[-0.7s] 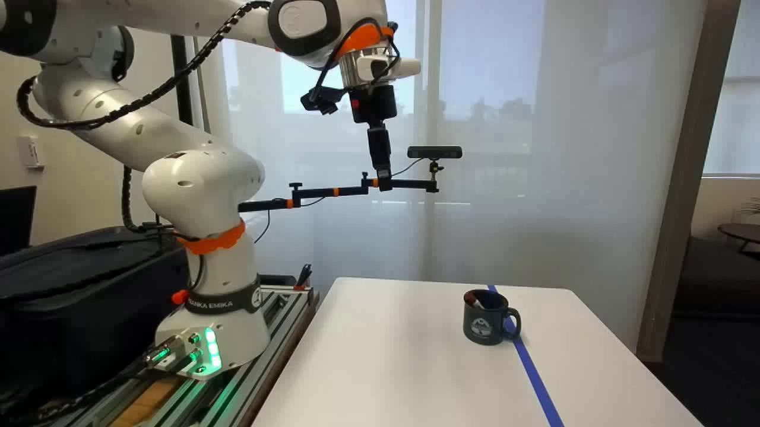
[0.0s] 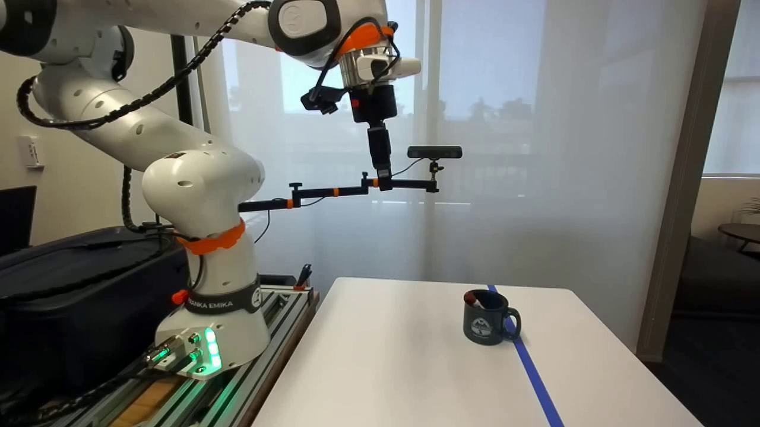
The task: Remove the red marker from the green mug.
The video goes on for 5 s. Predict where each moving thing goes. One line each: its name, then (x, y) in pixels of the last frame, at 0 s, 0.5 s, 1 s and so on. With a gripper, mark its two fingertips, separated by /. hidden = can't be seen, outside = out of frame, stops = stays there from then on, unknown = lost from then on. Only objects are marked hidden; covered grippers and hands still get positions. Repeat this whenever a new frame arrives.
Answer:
gripper: (387, 191)/(387, 181) (398, 201)/(396, 191) (430, 227)/(422, 215) (448, 251)/(436, 237) (457, 269)/(443, 253) (462, 282)/(446, 265) (472, 297)/(453, 281) (478, 300)/(458, 285) (478, 303)/(466, 294) (481, 302)/(470, 294) (479, 299)/(473, 295)

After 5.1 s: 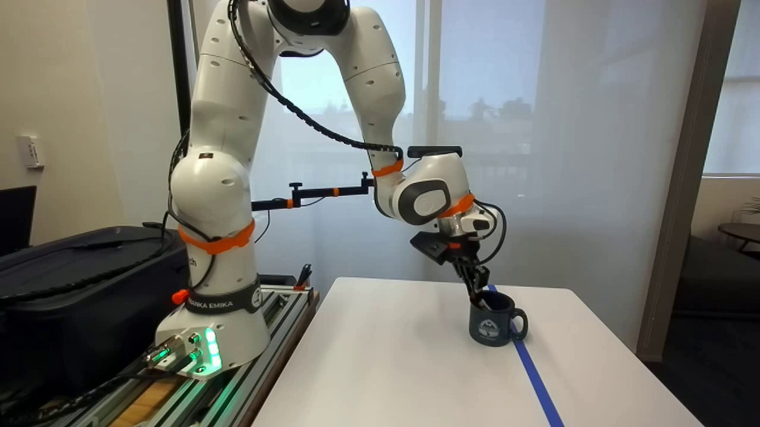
red marker: (489, 314) (491, 311) (494, 301) (479, 291) (483, 292) (485, 299) (480, 330) (468, 355) (462, 371) (455, 381) (455, 398)
gripper: (479, 299)/(474, 296) (481, 299)/(477, 296) (481, 285)/(476, 283) (463, 271)/(459, 270) (455, 249)/(452, 248) (468, 277)/(465, 276) (465, 313)/(462, 310) (449, 335)/(447, 331) (439, 351)/(437, 347) (435, 365)/(432, 360) (433, 366)/(424, 351)

